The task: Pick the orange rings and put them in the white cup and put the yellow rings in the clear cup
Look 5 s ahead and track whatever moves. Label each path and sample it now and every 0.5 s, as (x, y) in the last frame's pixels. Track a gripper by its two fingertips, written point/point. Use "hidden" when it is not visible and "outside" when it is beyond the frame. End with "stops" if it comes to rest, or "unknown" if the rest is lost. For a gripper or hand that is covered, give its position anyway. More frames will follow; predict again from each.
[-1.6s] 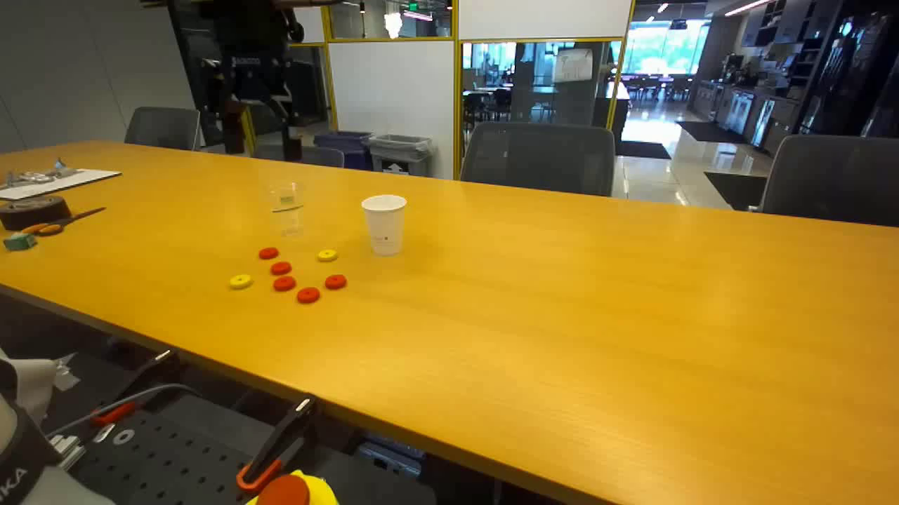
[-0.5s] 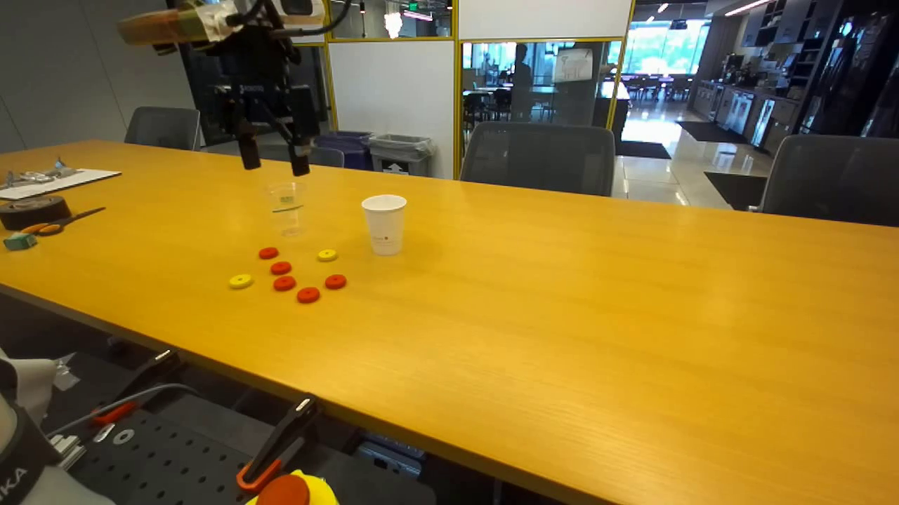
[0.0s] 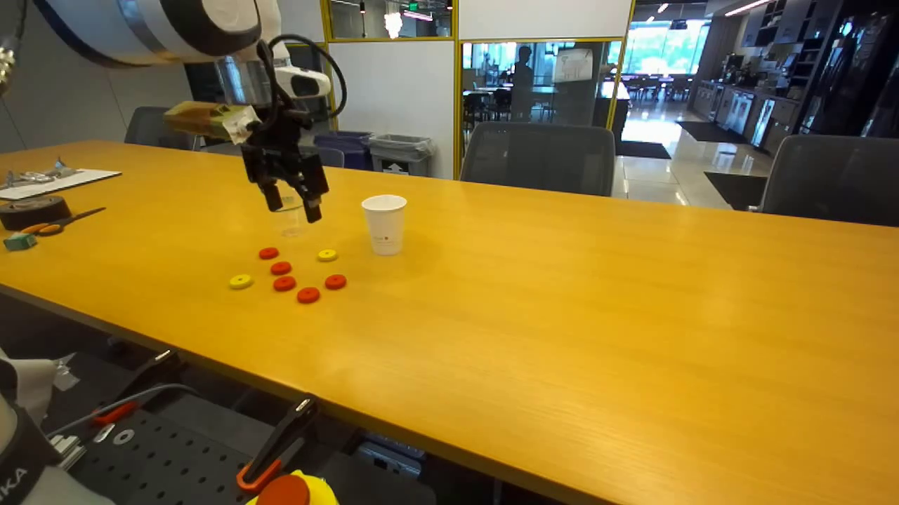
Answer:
orange ring: (336, 282) (336, 282) (336, 282) (336, 282) (336, 282) (336, 282) (333, 282) (333, 272) (335, 242) (337, 201) (344, 174)
gripper: (314, 220)/(277, 210) (326, 259)/(294, 245) (346, 277)/(317, 263) (349, 290)/(322, 275) (352, 291)/(325, 275) (351, 290)/(324, 275) (347, 286)/(329, 275) (341, 283)/(329, 276) (347, 242)/(335, 236) (325, 190)/(312, 186) (360, 173)/(347, 170)

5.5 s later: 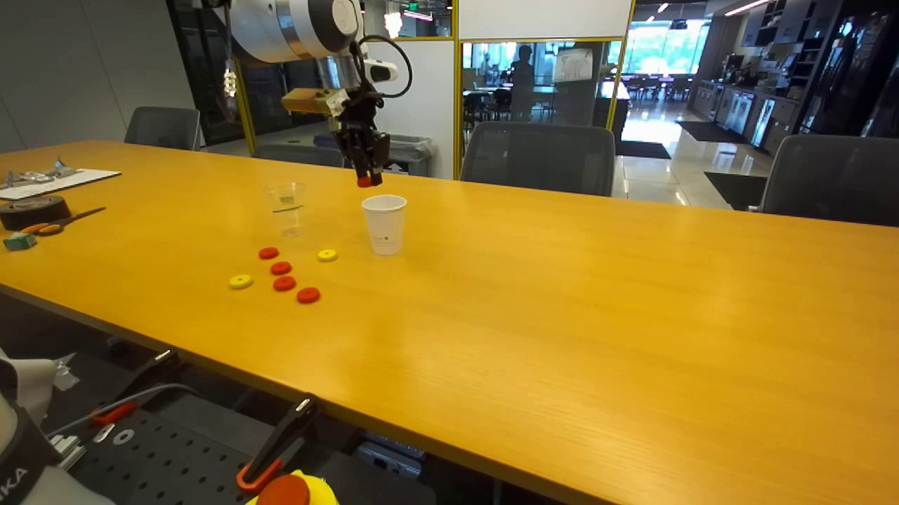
orange ring: (365, 182) (384, 191) (385, 196) hidden hidden hidden hidden hidden hidden hidden hidden
gripper: (377, 184)/(364, 181) (395, 193)/(383, 191) (397, 198)/(384, 195) (401, 189)/(373, 184) (350, 181)/(320, 176) (317, 214)/(286, 206) (331, 245)/(301, 236) (338, 256)/(308, 247) (341, 258)/(311, 249) (337, 258)/(317, 252) (336, 255)/(322, 251)

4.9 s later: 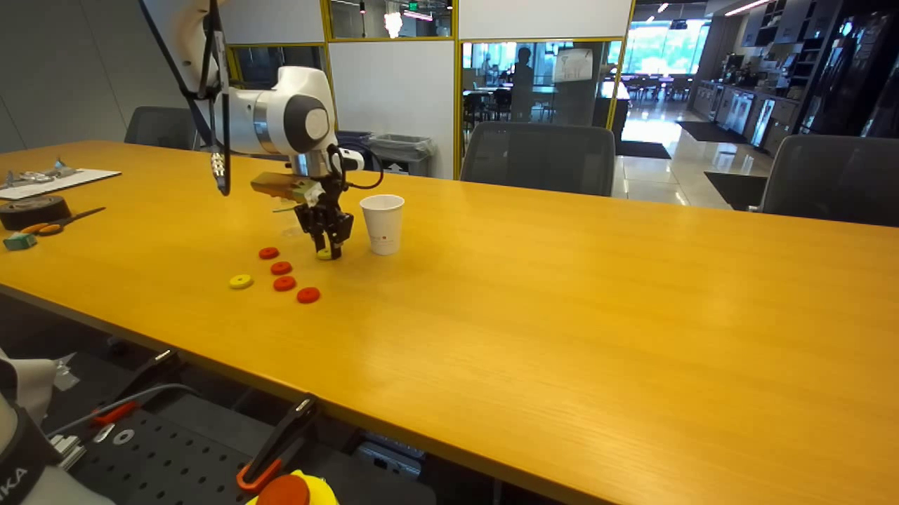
yellow ring: (326, 254) (319, 220) (305, 181) (291, 171) (287, 178) (285, 189) (289, 215) (291, 229) stops
gripper: (336, 256)/(322, 252) (328, 223)/(314, 220) (316, 179)/(302, 178) (301, 169)/(286, 169) (296, 176)/(281, 176) (296, 183)/(276, 182) (299, 176)/(266, 176) (287, 182)/(253, 183) (282, 213)/(247, 213) (285, 240)/(251, 238) (280, 250)/(244, 247)

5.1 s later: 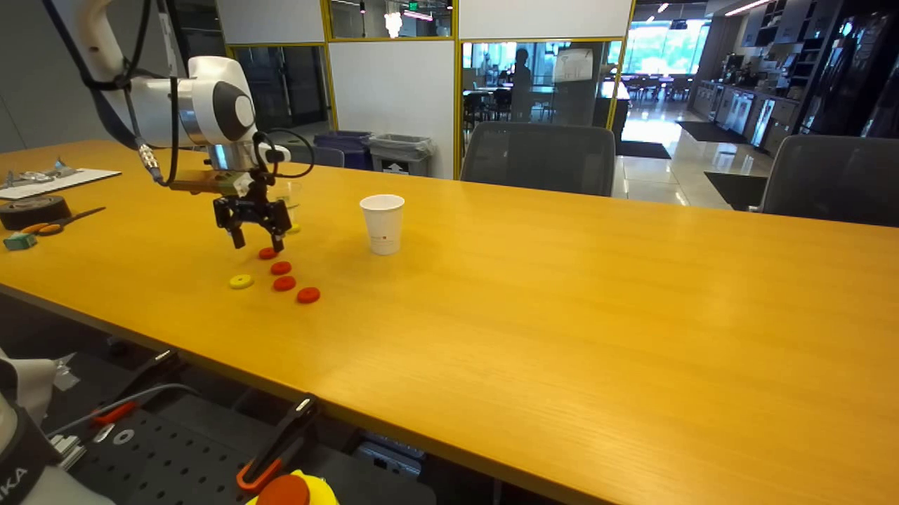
orange ring: (268, 252) (268, 252) (268, 252) (267, 252) (263, 252) (280, 237) (319, 195) (352, 184) (371, 185) hidden hidden
gripper: (278, 250)/(242, 247) (277, 248)/(240, 245) (279, 250)/(242, 248) (281, 252)/(246, 250) (273, 253)/(256, 252) (287, 243)/(271, 242) (329, 192)/(313, 191) (367, 183)/(352, 181) (384, 192)/(369, 190) (392, 193)/(362, 190) (374, 192)/(340, 188)

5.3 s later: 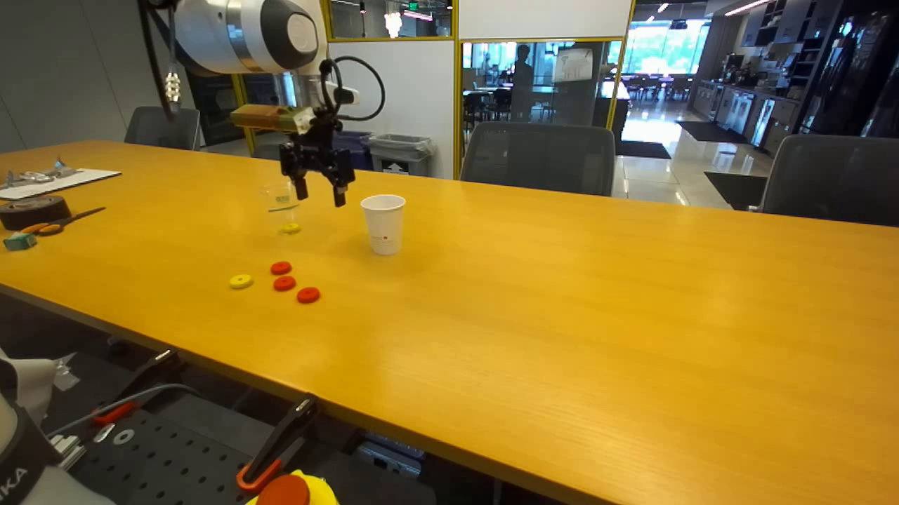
orange ring: (281, 268) (281, 268) (281, 268) (281, 268) (281, 268) (281, 268) (280, 268) (288, 258) (313, 215) (348, 187) (367, 188)
gripper: (339, 205)/(304, 199) (295, 228)/(260, 220) (294, 252)/(260, 243) (294, 273)/(260, 262) (290, 274)/(257, 264) (296, 269)/(263, 259) (294, 271)/(273, 266) (296, 266)/(281, 262) (322, 219)/(307, 217) (361, 186)/(346, 184) (380, 189)/(365, 187)

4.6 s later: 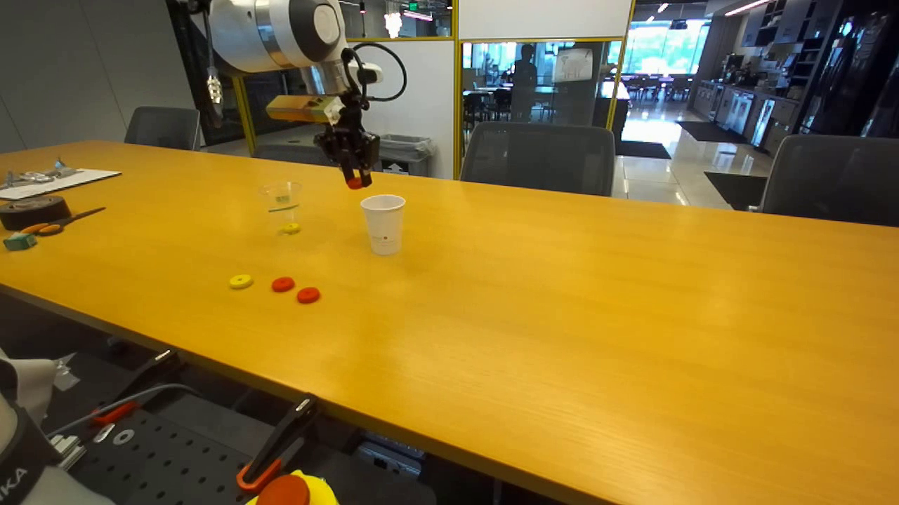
gripper: (367, 184)/(352, 182) (381, 191)/(367, 189) (391, 199)/(372, 196) (397, 194)/(366, 190) (358, 207)/(326, 202) (320, 242)/(287, 234) (302, 275)/(268, 265) (289, 278)/(254, 268) (286, 283)/(250, 274) (292, 283)/(257, 274) (297, 287)/(263, 277)

